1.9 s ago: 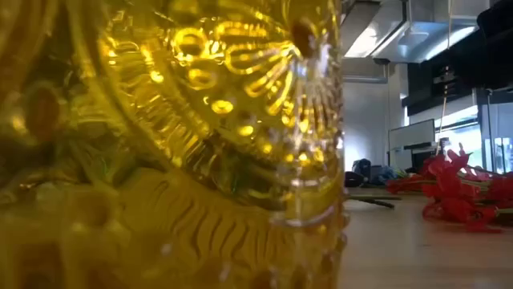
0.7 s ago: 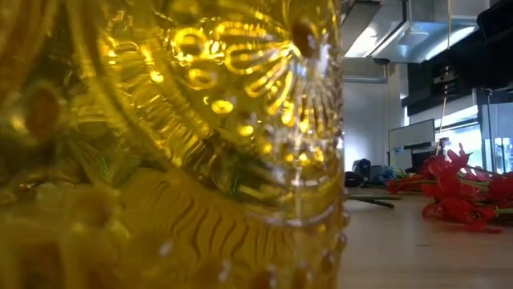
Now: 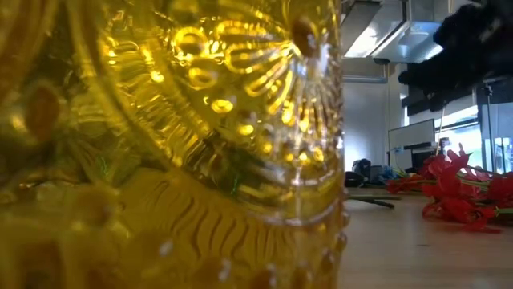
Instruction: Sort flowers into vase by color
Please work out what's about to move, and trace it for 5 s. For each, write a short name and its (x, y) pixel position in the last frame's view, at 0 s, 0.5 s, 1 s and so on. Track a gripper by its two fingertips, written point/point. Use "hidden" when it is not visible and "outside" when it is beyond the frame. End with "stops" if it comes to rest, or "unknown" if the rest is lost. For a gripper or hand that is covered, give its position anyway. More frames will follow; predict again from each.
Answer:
yellow glass vase: (160, 136) (160, 136) (160, 136) (160, 136) (160, 136) (160, 136) (160, 136) (165, 136) (190, 136) (237, 135) (261, 133)
red flower bunch: (471, 195) (471, 195) (471, 195) (463, 184) (421, 128) hidden hidden hidden hidden (277, 40) (277, 57)
right gripper: (402, 103)/(434, 109) (394, 113)/(436, 116) (449, 100)/(493, 120) outside (461, 146)/(485, 146) outside outside outside outside outside outside

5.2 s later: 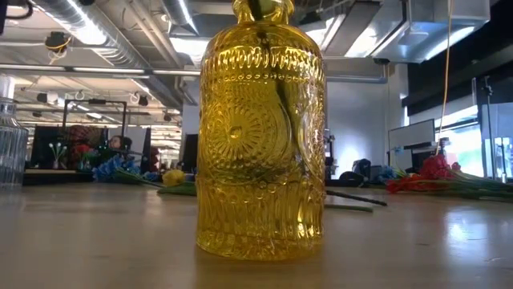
yellow glass vase: (261, 133) (261, 133) (261, 133) (261, 133) (261, 133) (261, 133) (261, 133) (261, 133) (266, 133) (274, 133) (274, 133)
red flower bunch: (277, 68) (279, 80) (279, 80) (279, 80) (279, 80) (279, 80) (279, 80) (279, 80) (285, 81) (293, 83) (293, 83)
red flower bunch: (449, 180) (449, 180) (449, 180) (449, 180) (448, 183) (408, 123) (353, 32) hidden (263, 28) (264, 63) (259, 75)
right gripper: outside outside outside (406, 111)/(429, 110) (430, 176)/(450, 176) (406, 138)/(415, 138) (353, 53)/(362, 51) outside outside outside outside

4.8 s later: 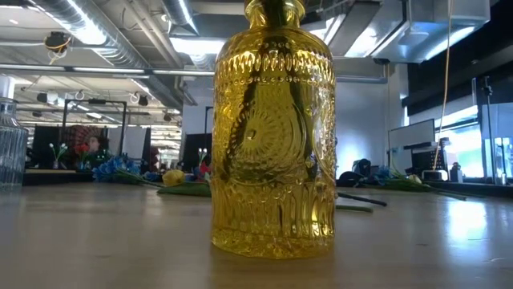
right gripper: outside outside outside (301, 132)/(325, 132) (277, 154)/(301, 154) (256, 176)/(275, 176) (252, 181)/(263, 181) (267, 128)/(273, 128) outside outside outside
left gripper: outside outside (103, 11)/(160, 4) (106, 28)/(168, 26) (106, 40)/(170, 42) (105, 44)/(169, 48) (106, 44)/(169, 48) (119, 30)/(178, 33) outside outside outside

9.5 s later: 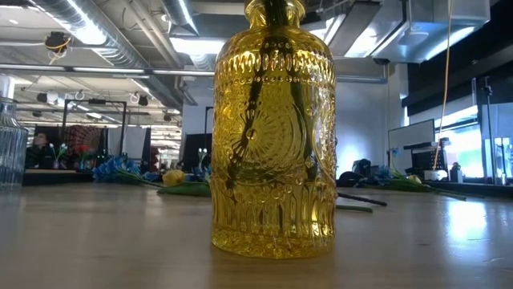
yellow glass vase: (274, 133) (267, 133) (260, 133) (260, 133) (291, 135) (319, 136) (332, 140) stops
red flower bunch: (293, 83) (287, 82) (281, 81) (282, 81) (307, 83) (329, 85) (337, 88) stops
red flower bunch: (257, 80) (251, 80) (244, 79) (245, 79) (274, 82) (302, 85) (319, 88) (324, 88) stops
left gripper: outside outside outside outside outside outside outside outside (173, 58)/(191, 46) (165, 148)/(186, 142) (178, 173)/(191, 170)

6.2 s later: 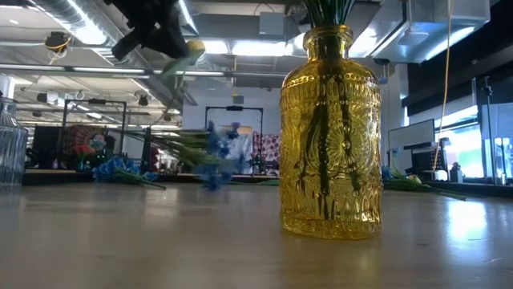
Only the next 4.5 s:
yellow tulip: (180, 71) (134, 103) (89, 135) (57, 151) (84, 100) (57, 59) (35, 27) (27, 33) (20, 39) (6, 44)
blue flower bunch: (194, 152) (160, 160) (127, 168) (101, 173) (106, 167) stops
left gripper: (180, 58)/(188, 55) (115, 96)/(122, 94) (51, 134)/(56, 133) (7, 165)/(12, 165) (40, 166)/(50, 165) outside outside outside outside outside

